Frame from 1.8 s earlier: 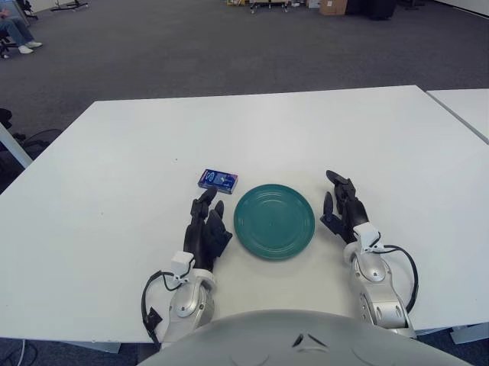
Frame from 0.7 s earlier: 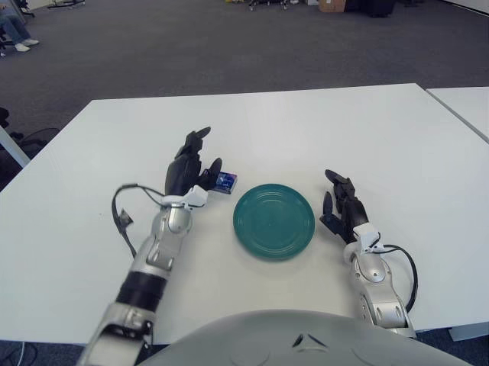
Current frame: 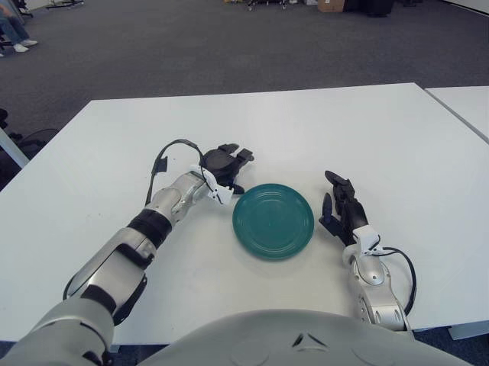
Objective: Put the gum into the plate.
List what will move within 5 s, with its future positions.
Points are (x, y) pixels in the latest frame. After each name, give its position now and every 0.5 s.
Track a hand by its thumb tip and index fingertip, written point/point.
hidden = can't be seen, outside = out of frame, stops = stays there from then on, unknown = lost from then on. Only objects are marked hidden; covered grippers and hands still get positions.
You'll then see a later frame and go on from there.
blue gum pack: (218, 181) hidden hidden hidden hidden hidden hidden (202, 177) (197, 175) (193, 173) (193, 173)
left robot hand: (244, 191)/(253, 159) (237, 186)/(244, 160) (239, 181)/(243, 166) (238, 180)/(241, 167) (234, 186)/(240, 167) (230, 194)/(240, 167) (225, 201)/(240, 167) (221, 203)/(238, 167) (213, 201)/(229, 164) (208, 196)/(220, 162) (211, 193)/(219, 160)
right robot hand: (327, 193)/(325, 171) (330, 194)/(329, 173) (332, 197)/(331, 175) (334, 195)/(333, 173) (336, 194)/(335, 172) (338, 193)/(337, 171) (340, 189)/(338, 171) (342, 185)/(339, 171) stops

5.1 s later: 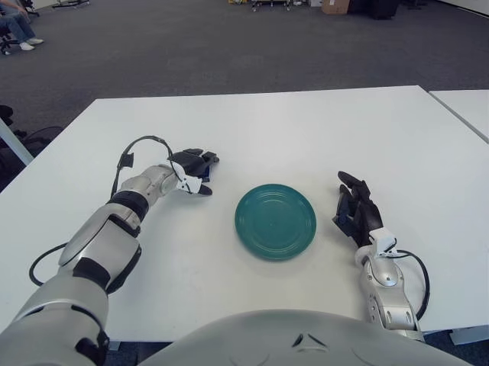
blue gum pack: (193, 173) (192, 172) (189, 170) (186, 172) (187, 173) (188, 174) (189, 172) (191, 163) (202, 160) (229, 173) (256, 186)
left robot hand: (212, 193)/(219, 160) (216, 185)/(215, 159) (212, 176)/(210, 162) (207, 173)/(205, 166) (207, 173)/(205, 166) (208, 173)/(206, 167) (209, 171)/(208, 164) (212, 158)/(211, 151) (223, 157)/(223, 150) (250, 175)/(251, 167) (277, 192)/(280, 184)

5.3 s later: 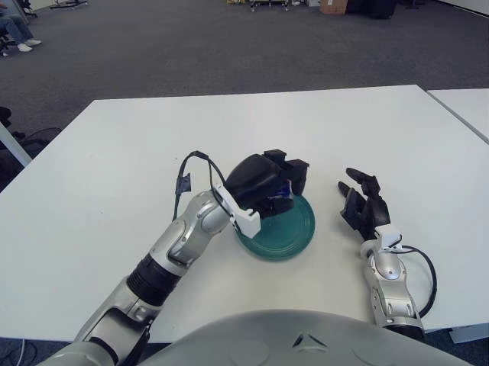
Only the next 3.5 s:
blue gum pack: (273, 194) (278, 216) (281, 216) (279, 219) (280, 221) stops
left robot hand: (293, 203)/(297, 194) (298, 230)/(304, 224) (299, 232)/(306, 227) (296, 233)/(303, 230) (298, 241)/(317, 213) (299, 248)/(331, 196) (291, 243)/(318, 180) (268, 219)/(265, 164)

